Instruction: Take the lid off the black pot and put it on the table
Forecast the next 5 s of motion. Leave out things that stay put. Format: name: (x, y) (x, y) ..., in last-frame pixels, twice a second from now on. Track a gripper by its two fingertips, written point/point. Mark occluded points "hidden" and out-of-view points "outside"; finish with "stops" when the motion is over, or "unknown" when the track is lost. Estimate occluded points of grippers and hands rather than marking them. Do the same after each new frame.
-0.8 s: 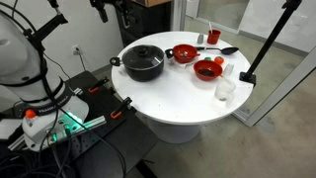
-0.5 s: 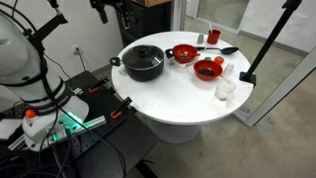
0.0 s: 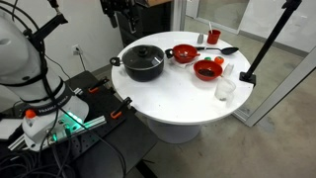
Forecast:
glass lid with black knob: (143, 57) (143, 57) (143, 57) (143, 57) (143, 57) (143, 57) (142, 57) (140, 58) (139, 58) (144, 55) (150, 50)
gripper: (134, 32)/(117, 28) (139, 40)/(125, 36) (141, 46)/(128, 42) (143, 47)/(132, 42) (148, 46)/(138, 42) (149, 52)/(139, 48) (147, 53)/(141, 51) (147, 52)/(142, 50) (143, 54)/(138, 51) (142, 47)/(136, 45) (153, 42)/(146, 39)

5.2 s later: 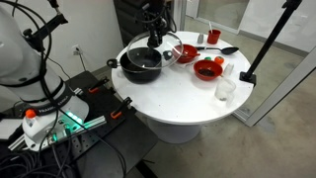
glass lid with black knob: (155, 50) (168, 59) (179, 75) (178, 87) (179, 92) (179, 95) stops
gripper: (160, 44)/(154, 40) (173, 55)/(168, 49) (184, 71)/(179, 66) (184, 85)/(179, 80) (185, 90)/(180, 84) (184, 92)/(179, 87) (182, 92)/(178, 87) (182, 93)/(177, 88) (184, 93)/(177, 87) (184, 87)/(173, 78) (177, 69)/(163, 60)

